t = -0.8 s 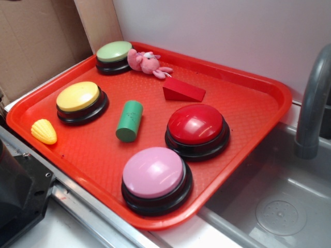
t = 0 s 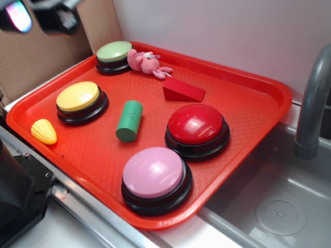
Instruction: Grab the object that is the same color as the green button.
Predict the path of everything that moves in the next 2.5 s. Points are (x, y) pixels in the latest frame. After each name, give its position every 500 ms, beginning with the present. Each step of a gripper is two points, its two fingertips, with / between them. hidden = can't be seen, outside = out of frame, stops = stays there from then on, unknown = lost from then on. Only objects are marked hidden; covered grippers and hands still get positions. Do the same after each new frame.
green cylinder: (129, 121) (129, 121) (124, 122) (126, 121) (121, 117) (108, 75)
black robot gripper: (23, 32)/(52, 33) (73, 86)/(111, 80) (99, 118)/(136, 113) (111, 129)/(144, 125) (109, 120)/(134, 122) (98, 71)/(121, 80)

